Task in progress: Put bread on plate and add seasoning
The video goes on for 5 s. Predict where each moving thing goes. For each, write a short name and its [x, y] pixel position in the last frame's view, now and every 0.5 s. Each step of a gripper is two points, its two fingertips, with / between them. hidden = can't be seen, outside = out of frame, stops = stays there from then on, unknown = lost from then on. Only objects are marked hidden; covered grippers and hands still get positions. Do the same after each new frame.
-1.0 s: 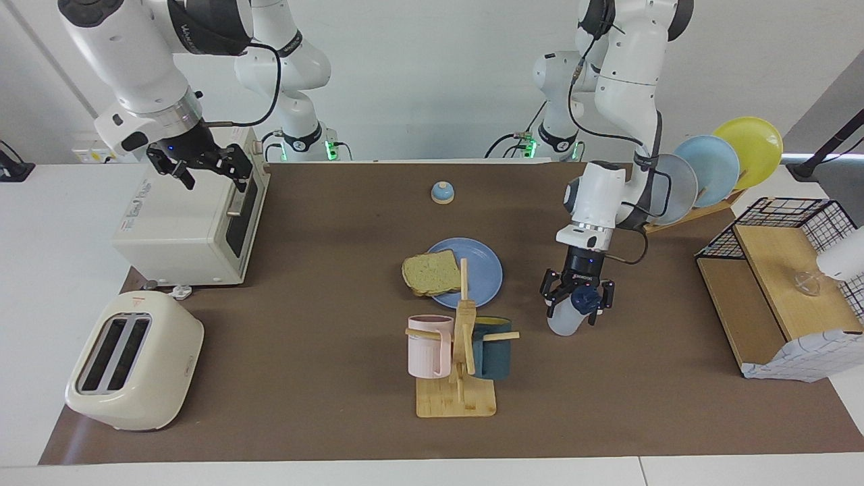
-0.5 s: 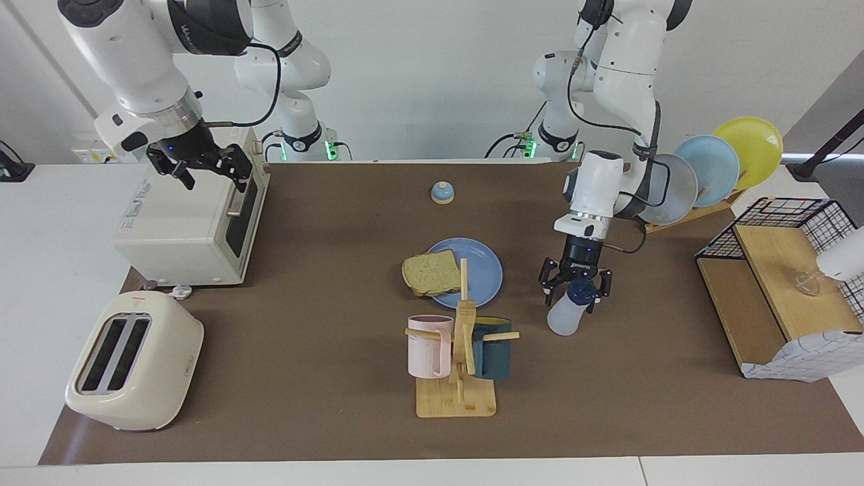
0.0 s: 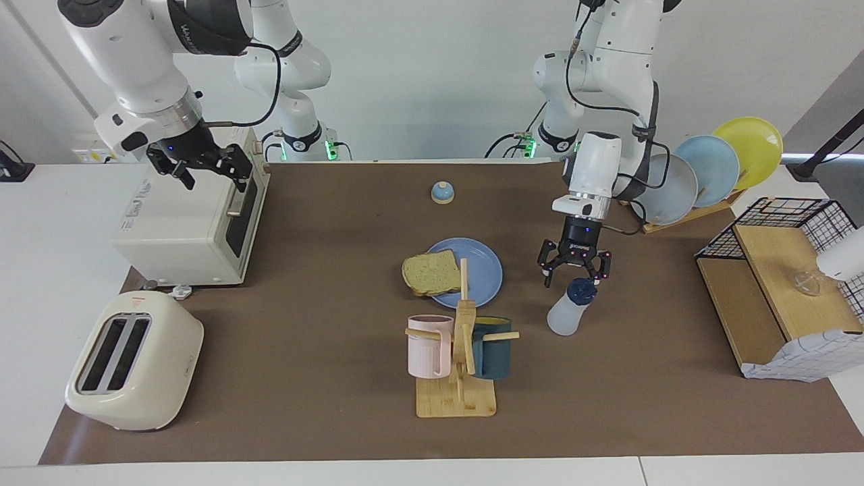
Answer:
robot's left gripper: [550, 288]/[588, 294] [537, 264]/[576, 271] [520, 235]/[562, 241] [536, 207]/[582, 208] [594, 189]/[641, 187] [652, 178]/[696, 176] [649, 171]/[691, 169] [650, 171]/[695, 167] [663, 175]/[706, 173] [659, 197]/[702, 195] [669, 180]/[713, 177]

